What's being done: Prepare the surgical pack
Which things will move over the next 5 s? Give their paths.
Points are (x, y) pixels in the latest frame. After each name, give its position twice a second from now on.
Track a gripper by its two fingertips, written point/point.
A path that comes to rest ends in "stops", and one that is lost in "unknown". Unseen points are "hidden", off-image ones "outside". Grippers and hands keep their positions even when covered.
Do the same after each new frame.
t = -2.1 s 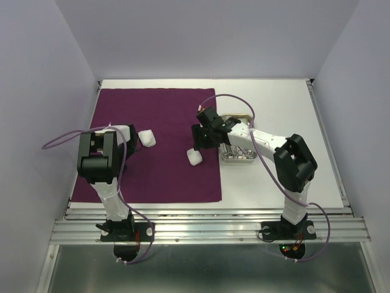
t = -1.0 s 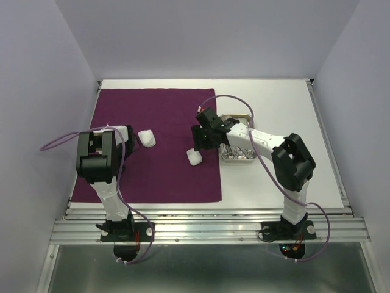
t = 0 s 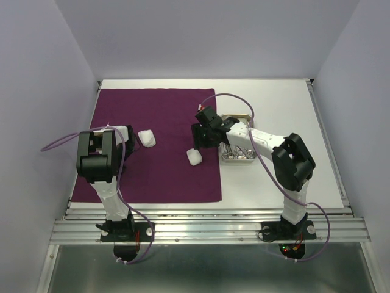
white gauze pad: hidden hidden hidden hidden hidden (163, 154) (177, 153) (188, 155) (190, 156) (193, 157) (194, 157)
left gripper: (118, 163)/(116, 161) (118, 162)/(116, 161) (119, 161)/(117, 160) (133, 157)/(132, 156) (150, 153)/(148, 152) (167, 149)/(165, 147) (182, 148)/(180, 146) (191, 152)/(189, 150) (194, 153)/(191, 150) (198, 153)/(193, 151) (188, 141)/(179, 141)
right gripper: (195, 149)/(192, 126) (195, 149)/(192, 126) (196, 149)/(193, 126) (201, 147)/(200, 123) (208, 143)/(208, 119) (214, 140)/(215, 115) (227, 139)/(230, 115) (245, 134)/(252, 111) (244, 135)/(252, 112) (243, 136)/(251, 113) (228, 141)/(233, 117)

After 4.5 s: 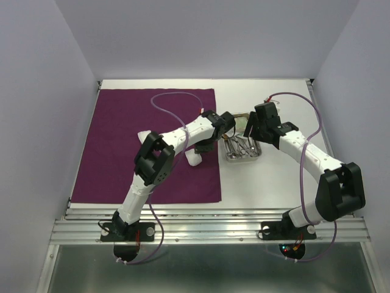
left gripper: (199, 154)/(194, 151) (189, 141)/(180, 142) (179, 129)/(166, 132) (169, 117)/(152, 122) (156, 128)/(140, 135) (156, 129)/(140, 137) (157, 130)/(141, 137) (156, 130)/(140, 137) (156, 130)/(140, 137) (156, 131)/(141, 138) (152, 132)/(137, 139)
right gripper: (244, 136)/(252, 113) (229, 141)/(234, 117) (213, 145)/(216, 121) (198, 150)/(199, 125) (193, 155)/(195, 132) (192, 152)/(196, 128) (191, 152)/(195, 128) (186, 155)/(190, 131) (183, 153)/(188, 129) (187, 147)/(192, 123) (193, 149)/(197, 125)

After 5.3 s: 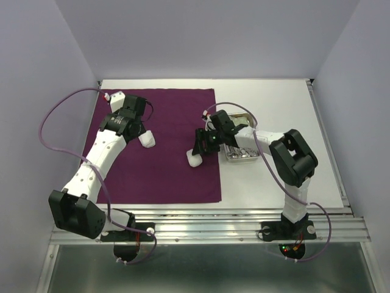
white gauze pad: (194, 157) (194, 157) (192, 156) (198, 142) (221, 139) (232, 146) stops
white gauze pad: (194, 158) (194, 158) (192, 156) (198, 142) (221, 139) (232, 146) stops
right gripper: (193, 154)/(196, 131) (193, 159)/(197, 136) (193, 157)/(196, 148) (199, 143)/(201, 139) (221, 141)/(223, 137) (232, 148)/(234, 144) (232, 149)/(240, 131) (235, 142)/(245, 121) (230, 146)/(237, 123) stops

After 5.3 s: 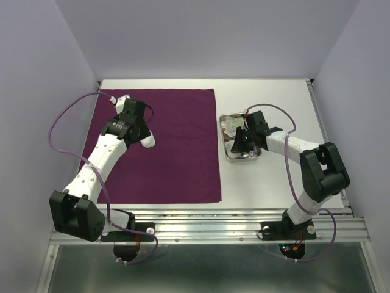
left gripper: (151, 134)/(135, 141) (151, 134)/(135, 141) (151, 134)/(135, 141) (151, 134)/(135, 141) (152, 135)/(137, 140) (154, 138)/(141, 138) (156, 141)/(146, 136) (156, 142)/(148, 134) (155, 142)/(148, 134) stops
right gripper: (232, 151)/(237, 129) (233, 152)/(238, 130) (234, 152)/(239, 130) (230, 149)/(237, 127) (227, 146)/(235, 124) (226, 143)/(234, 121) (224, 141)/(233, 119) (224, 140)/(232, 117) (223, 141)/(231, 118) (222, 142)/(231, 119) (222, 144)/(230, 121)

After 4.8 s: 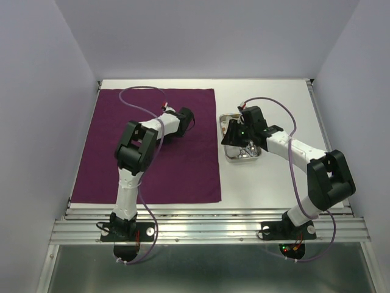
white gauze pad: (147, 139) (147, 139) (145, 139) hidden hidden hidden (189, 148) (189, 148) (189, 148) (188, 146) (207, 137)
left gripper: (154, 142)/(149, 135) (152, 140)/(151, 137) (151, 140)/(149, 137) (177, 144)/(176, 141) (180, 137)/(175, 137) (171, 125)/(160, 129) (162, 114)/(146, 121) (151, 123)/(133, 132) (151, 126)/(133, 134) stops
right gripper: (222, 144)/(230, 121) (222, 143)/(230, 120) (222, 144)/(231, 121) (224, 143)/(233, 120) (219, 143)/(228, 121) (211, 145)/(219, 122) (202, 146)/(211, 124) (187, 149)/(195, 127) (185, 148)/(194, 126) (187, 145)/(193, 137) (209, 138)/(212, 133)

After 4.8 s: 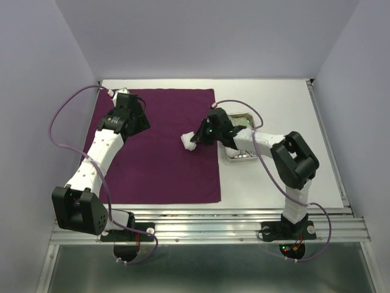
white gauze pad: (189, 141) (245, 129) (245, 144) (247, 147) (248, 147) (248, 147) (248, 147) (248, 147) (248, 147) (248, 146) (248, 144)
left gripper: (151, 127)/(132, 135) (152, 126)/(133, 135) (152, 128)/(134, 136) (153, 129)/(135, 137) (153, 129)/(135, 137) (152, 130)/(134, 138) (151, 132)/(132, 140) (146, 136)/(129, 144) (149, 142)/(128, 151) (161, 145)/(138, 154) (175, 143)/(151, 151)
right gripper: (191, 142)/(194, 137) (246, 129)/(249, 126) (247, 144)/(249, 140) (248, 142)/(258, 124) (245, 139)/(256, 118) (245, 139)/(255, 116) (229, 139)/(236, 116) (221, 145)/(223, 122) (218, 142)/(216, 120) (218, 140)/(214, 121) (219, 137)/(215, 120)

